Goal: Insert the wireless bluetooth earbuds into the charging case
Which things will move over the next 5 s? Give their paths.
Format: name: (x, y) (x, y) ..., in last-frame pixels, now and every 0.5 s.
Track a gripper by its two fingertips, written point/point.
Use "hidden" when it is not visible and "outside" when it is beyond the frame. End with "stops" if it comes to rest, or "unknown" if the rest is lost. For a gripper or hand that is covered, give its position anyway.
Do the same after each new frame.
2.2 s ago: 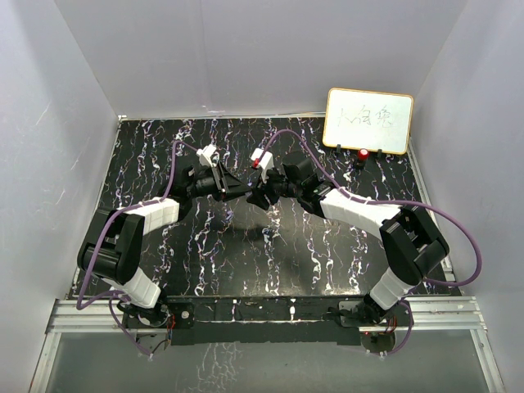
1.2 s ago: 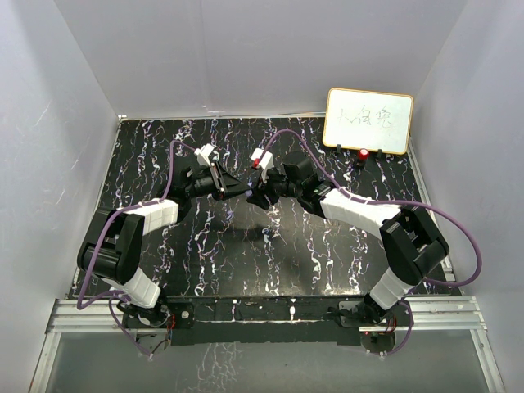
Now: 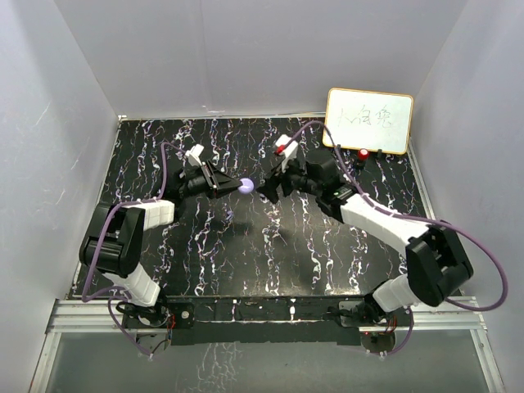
purple charging case: (246, 186) (245, 185) (245, 185) (245, 185) (244, 184) (237, 180) (229, 179) (223, 183) (215, 182) (212, 182) (209, 183)
robot's left gripper: (242, 185)/(242, 184) (241, 186)/(242, 184) (241, 184)/(241, 182) (242, 184)/(242, 182) (241, 183)/(242, 181) (236, 181)/(236, 179) (229, 182)/(228, 180) (215, 182)/(214, 180) (213, 182)/(212, 180) (209, 182)/(208, 179) (205, 184)/(204, 181)
robot's right gripper: (256, 188)/(269, 172) (257, 182)/(272, 173) (251, 183)/(267, 176) (250, 183)/(266, 177) (250, 185)/(266, 179) (261, 189)/(276, 184) (264, 193)/(276, 188) (249, 210)/(258, 205) (246, 205)/(254, 201) (233, 212)/(241, 207) (228, 214)/(234, 210)

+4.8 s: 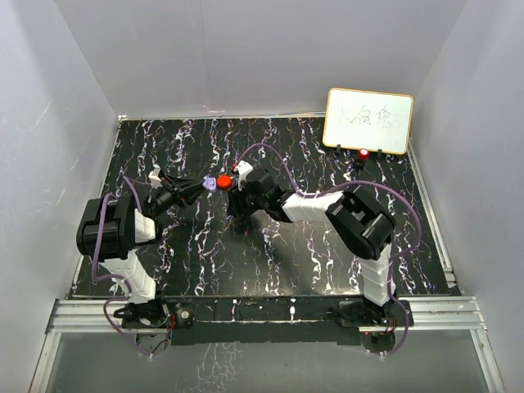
purple charging case: (210, 183) (208, 183) (207, 184) (206, 184) (206, 185) (207, 188) (218, 191) (224, 193) (229, 193) (232, 193) (234, 193)
purple earbud: (229, 215) hidden hidden hidden hidden hidden hidden hidden (251, 174) (246, 180) (243, 188)
robot's left gripper: (207, 184)/(205, 181) (205, 184)/(204, 181) (204, 185)/(203, 182) (204, 185)/(202, 182) (204, 186)/(202, 183) (204, 187)/(203, 185) (216, 192)/(216, 190) (221, 194)/(220, 191) (227, 193)/(226, 191) (231, 193)/(230, 191) (231, 194)/(230, 191)
robot's right gripper: (228, 211)/(235, 207) (226, 214)/(232, 209) (225, 213)/(229, 211) (224, 214)/(227, 212) (227, 211)/(229, 210) (233, 194)/(235, 193) (241, 187)/(243, 186) (248, 180)/(250, 179) (249, 175)/(251, 174) (243, 177)/(244, 175) (241, 188)/(243, 186)

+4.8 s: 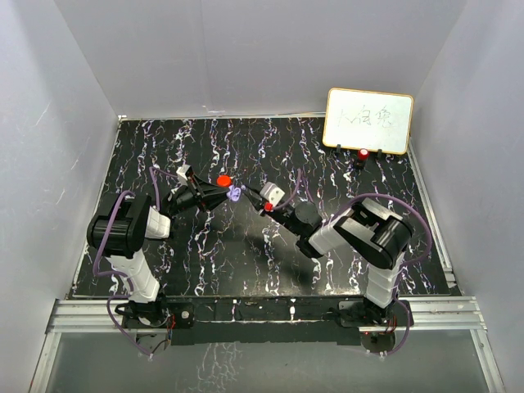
robot's right gripper: (242, 188)/(243, 186) (241, 190)/(242, 188) (241, 190)/(242, 188) (240, 191)/(241, 189) (239, 191)/(241, 189) (240, 192)/(241, 190) (240, 192)/(241, 190) (239, 193)/(240, 191) (239, 193)/(240, 191) (238, 197)/(242, 190) (247, 175)/(257, 164)

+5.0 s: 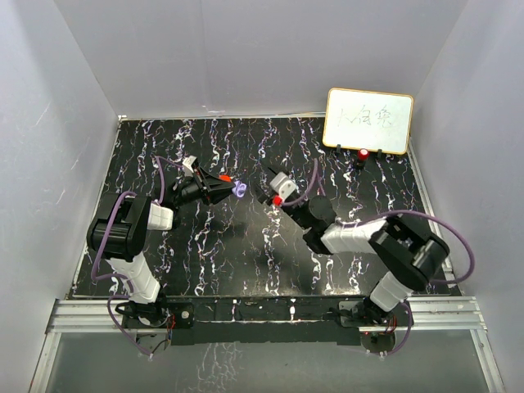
robot's right gripper: (247, 173)/(257, 162) (241, 183)/(251, 171) (243, 194)/(252, 183) (241, 191)/(250, 180) (241, 189)/(251, 179) (239, 185)/(249, 174) (241, 179)/(251, 169) (249, 168)/(261, 160) (266, 159)/(278, 154) (267, 156)/(278, 153) (263, 157)/(273, 154)

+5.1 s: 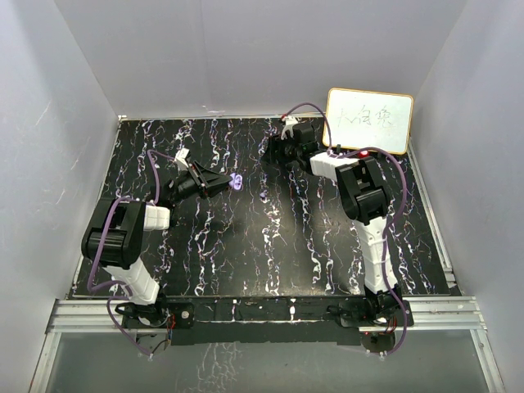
robot's right gripper: (262, 158)/(272, 155) (260, 165)/(268, 163) (261, 170)/(269, 167) (258, 148)/(268, 143) (262, 157)/(270, 154) (260, 165)/(267, 162) (259, 165)/(267, 161) (258, 165)/(264, 162) (259, 163)/(264, 160) (260, 162)/(263, 160) (263, 162)/(264, 160)

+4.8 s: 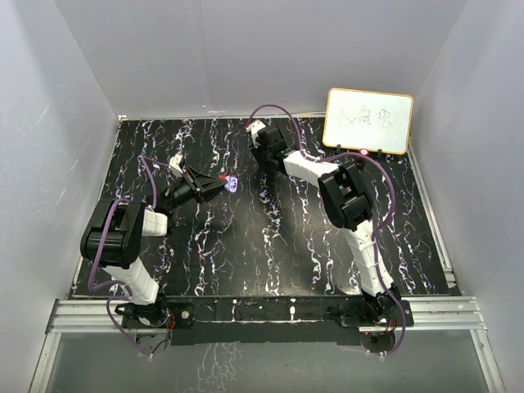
purple charging case: (230, 184) (230, 184) (229, 184) (230, 183) (239, 183) (243, 174) (244, 172) (242, 170) (243, 163) (243, 156) (242, 152)
purple earbud: (232, 182) (232, 182) (232, 182) (232, 180) (241, 182) (245, 172) (246, 170) (245, 168) (245, 161) (244, 154) (243, 151)
purple earbud: hidden hidden hidden hidden (254, 155) (249, 169) (247, 167) (246, 158) (244, 151) (242, 143) (241, 141)
robot's left gripper: (227, 184)/(227, 182) (227, 183)/(226, 181) (226, 184)/(225, 182) (227, 183)/(226, 180) (236, 183)/(236, 180) (241, 173)/(240, 170) (242, 171)/(241, 168) (240, 169)/(239, 166) (240, 164)/(239, 160) (239, 154)/(238, 151) (239, 152)/(237, 149)
robot's right gripper: (261, 162)/(265, 160) (263, 161)/(264, 160) (263, 157)/(265, 156) (257, 156)/(259, 155) (254, 155)/(255, 153) (250, 169)/(251, 168) (249, 167)/(249, 165) (246, 156)/(247, 155) (243, 149)/(244, 148) (242, 142)/(242, 140) (240, 140)/(241, 139)

